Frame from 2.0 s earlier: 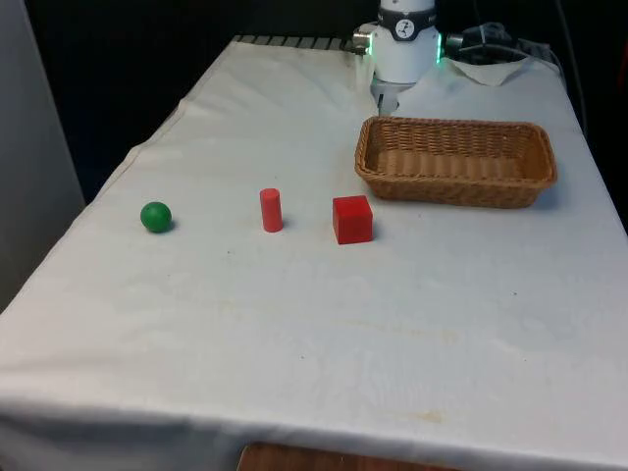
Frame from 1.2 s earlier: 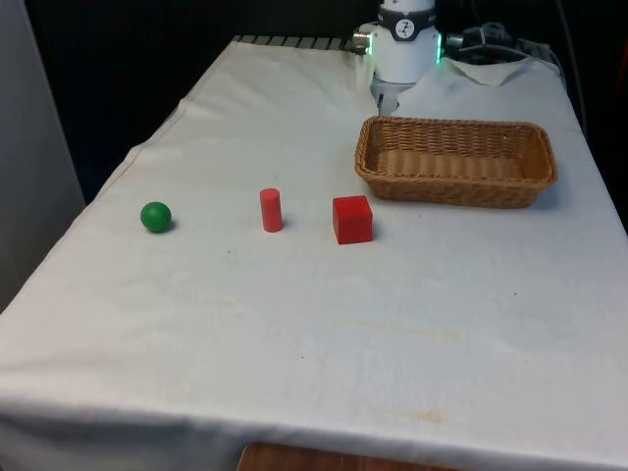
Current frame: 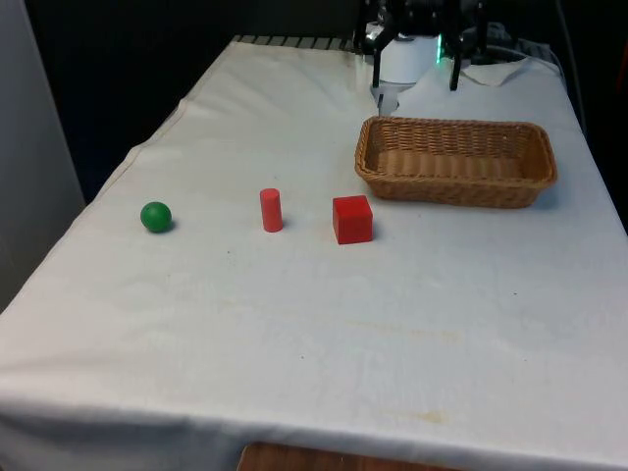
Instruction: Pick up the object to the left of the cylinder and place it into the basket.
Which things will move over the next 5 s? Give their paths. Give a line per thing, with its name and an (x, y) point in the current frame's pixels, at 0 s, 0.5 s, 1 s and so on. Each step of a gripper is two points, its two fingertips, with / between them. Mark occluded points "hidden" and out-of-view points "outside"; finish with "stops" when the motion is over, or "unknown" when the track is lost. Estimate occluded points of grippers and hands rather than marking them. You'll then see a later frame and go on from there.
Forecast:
red cube: (352, 220) (352, 220) (352, 220) (352, 220) (352, 220) (352, 220) (352, 220) (349, 220) (347, 218) (347, 209) (346, 196)
black two-finger gripper: (376, 86)/(453, 89) (374, 116)/(448, 118) (374, 142)/(446, 144) (358, 168)/(427, 172) (336, 186)/(402, 192) (324, 203)/(389, 208) (317, 211)/(380, 216) (323, 217)/(371, 220) (327, 216)/(367, 220) (326, 208)/(367, 212) (325, 195)/(368, 199)

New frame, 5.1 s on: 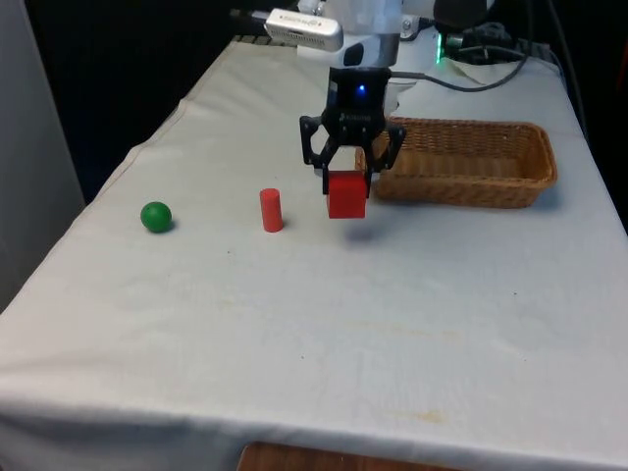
red cube: (346, 194) (347, 184) (350, 172) (365, 156) (379, 141) (396, 133) (414, 124) (427, 119) (429, 121) (439, 134) (454, 150)
black two-finger gripper: (325, 193)/(368, 197) (325, 182)/(369, 186) (328, 170)/(372, 173) (341, 156)/(386, 157) (354, 141)/(399, 140) (372, 134)/(416, 131) (391, 126)/(433, 121) (405, 122)/(445, 115) (409, 124)/(446, 117) (419, 138)/(456, 128) (436, 155)/(471, 142)

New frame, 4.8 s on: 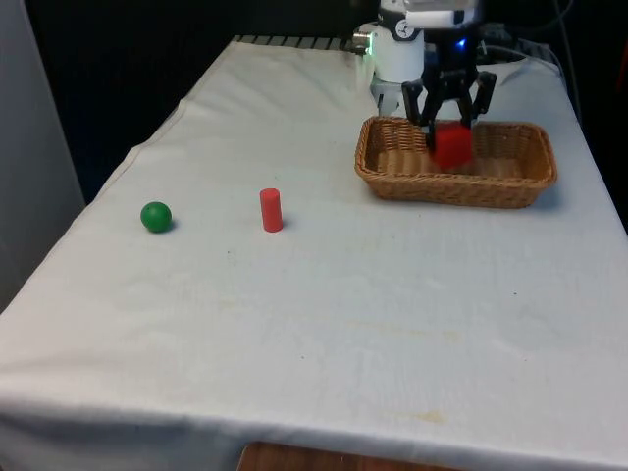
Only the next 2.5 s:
red cube: (451, 145) (460, 158) stops
black two-finger gripper: (433, 151)/(468, 138) (443, 162)/(478, 150) (437, 161)/(488, 151) (433, 158)/(489, 150) (432, 151)/(489, 143) (432, 143)/(490, 135)

